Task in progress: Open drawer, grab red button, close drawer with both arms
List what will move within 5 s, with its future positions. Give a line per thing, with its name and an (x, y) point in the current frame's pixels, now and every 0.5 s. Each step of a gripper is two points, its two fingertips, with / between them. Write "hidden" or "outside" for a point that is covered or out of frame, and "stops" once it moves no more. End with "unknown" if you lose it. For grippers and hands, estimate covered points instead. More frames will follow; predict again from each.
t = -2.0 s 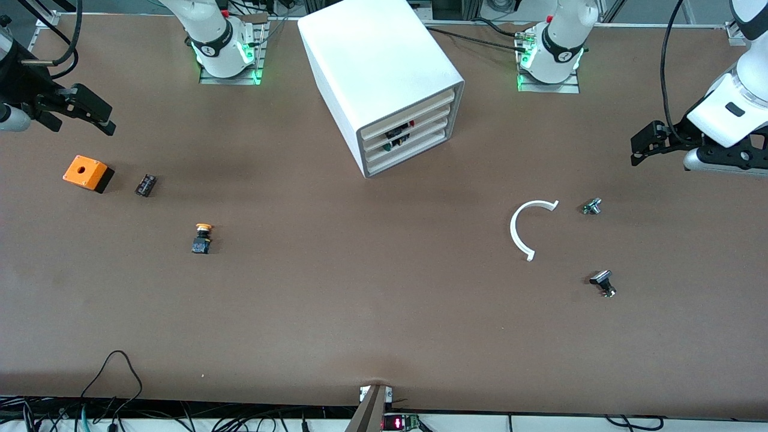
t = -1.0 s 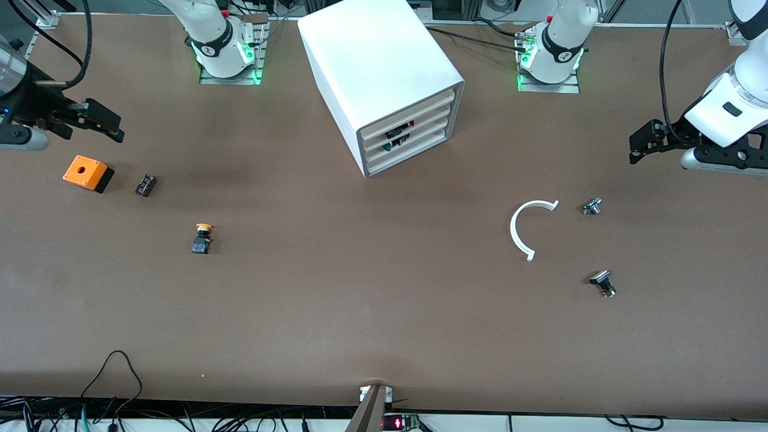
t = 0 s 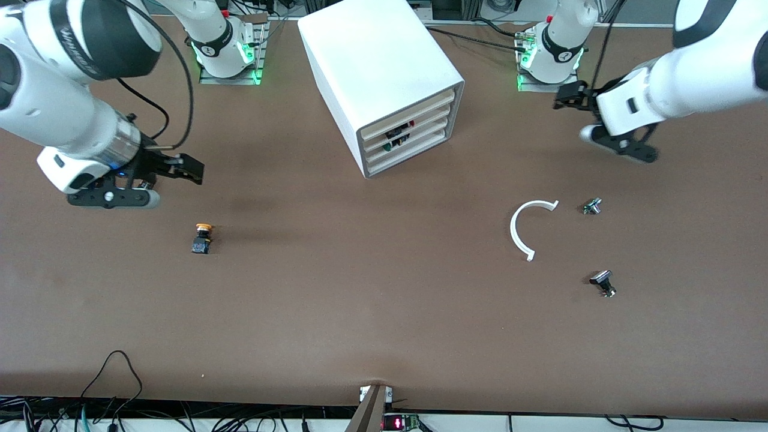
white drawer: (391, 94) (391, 94) (391, 94) (391, 94) (391, 94) (391, 94) (391, 94) (403, 113) (411, 127) (414, 133) (414, 133)
red push button: (400, 128) (400, 128) (400, 128) (400, 128) (400, 128) (400, 128) (400, 128) (415, 144) (423, 159) (426, 166) (426, 166)
robot's left gripper: (558, 105)/(596, 120) (507, 117)/(520, 139) (474, 122)/(477, 138) (445, 121)/(446, 133) (438, 122)/(438, 133) (430, 118)/(432, 129) (421, 116)/(421, 119) (435, 133)/(436, 136) (448, 157)/(448, 161) (489, 159)/(495, 175) (549, 153)/(578, 167)
robot's right gripper: (154, 180)/(197, 181) (208, 186)/(249, 192) (256, 186)/(295, 196) (293, 184)/(329, 197) (320, 176)/(355, 190) (336, 179)/(370, 195) (347, 194)/(382, 209) (355, 198)/(390, 213) (380, 191)/(412, 210) (400, 175)/(425, 199) (407, 161)/(430, 185)

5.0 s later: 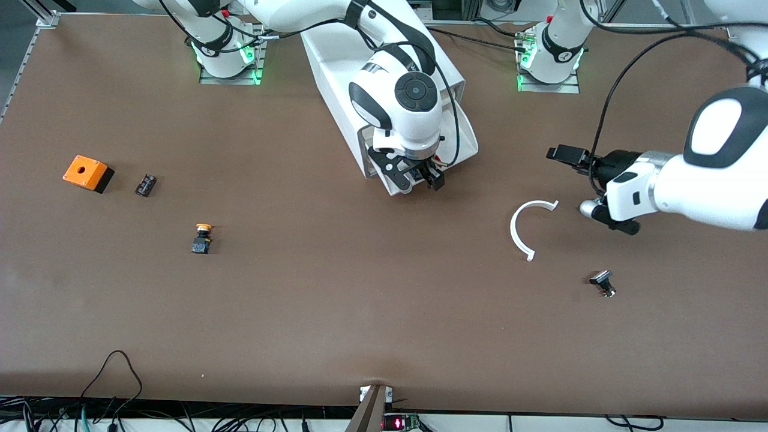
white drawer: (414, 133) (414, 133) (414, 133) (414, 133) (414, 133) (408, 125) (395, 101) (391, 94) stops
red push button: (426, 166) (426, 166) (426, 166) (421, 167) (374, 181) (306, 215) (237, 241) (231, 247) (238, 250) stops
robot's left gripper: (548, 154)/(576, 168) (536, 180)/(575, 188) (521, 206)/(557, 209) (505, 203)/(539, 200) (458, 189)/(490, 177) (435, 175)/(464, 161) (416, 150)/(446, 138) (413, 143)/(443, 131) (440, 167)/(472, 154) (482, 181)/(523, 182) (566, 187)/(615, 194)
robot's right gripper: (407, 162)/(430, 186) (409, 155)/(428, 175) (414, 161)/(424, 171) (408, 165)/(419, 176) (351, 183)/(367, 189) (287, 218)/(303, 219) (228, 245)/(243, 243) (225, 250)/(239, 248) (228, 253)/(242, 251) (208, 261)/(240, 257) (158, 250)/(199, 242)

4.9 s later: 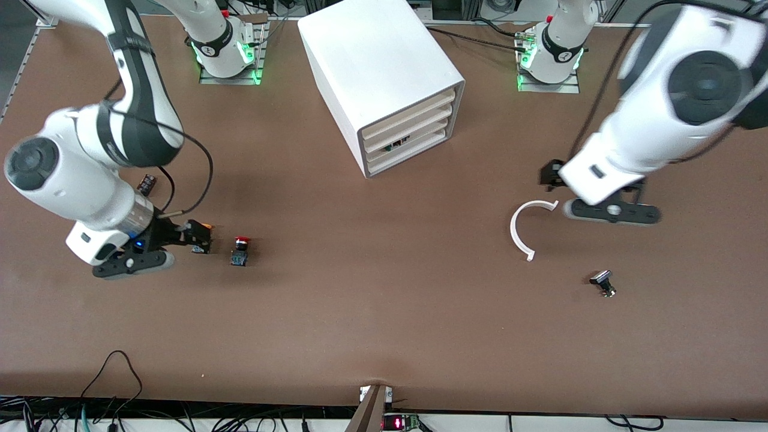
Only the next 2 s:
robot's left gripper: (550, 187)/(598, 192) (616, 176)/(664, 189) (642, 151)/(692, 161) (633, 151)/(683, 160) (634, 151)/(684, 160)
robot's right gripper: (165, 255)/(205, 247) (135, 221)/(179, 218) (98, 177)/(146, 176) (80, 149)/(130, 151) (77, 137)/(126, 141)

